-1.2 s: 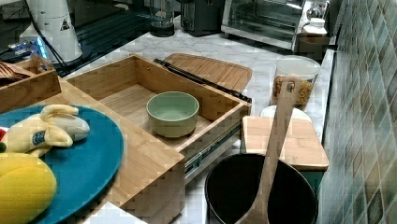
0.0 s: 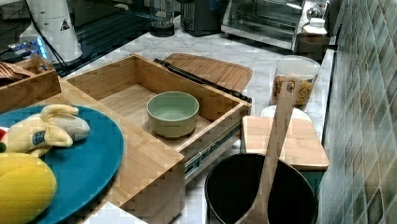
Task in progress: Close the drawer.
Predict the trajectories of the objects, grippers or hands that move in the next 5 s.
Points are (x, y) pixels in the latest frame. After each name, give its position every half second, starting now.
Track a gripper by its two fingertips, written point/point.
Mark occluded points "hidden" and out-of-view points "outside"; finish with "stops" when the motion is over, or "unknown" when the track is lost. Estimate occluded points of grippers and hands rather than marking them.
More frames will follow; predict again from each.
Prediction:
wooden drawer with black handle: (158, 110) (158, 110) (158, 110) (158, 110) (158, 110) (158, 110) (153, 112) (143, 117) (123, 128) (99, 142) (82, 152)
light green bowl: (172, 114) (172, 114) (172, 114) (172, 114) (172, 114) (172, 114) (168, 116) (157, 121) (135, 133) hidden hidden
black robot gripper: outside outside (232, 54)/(236, 55) (223, 71)/(228, 72) (220, 77)/(224, 78) (216, 83)/(220, 84) (210, 88)/(214, 89) (199, 92)/(203, 93) (180, 102)/(185, 104) (158, 116)/(163, 118) (141, 126)/(146, 128)

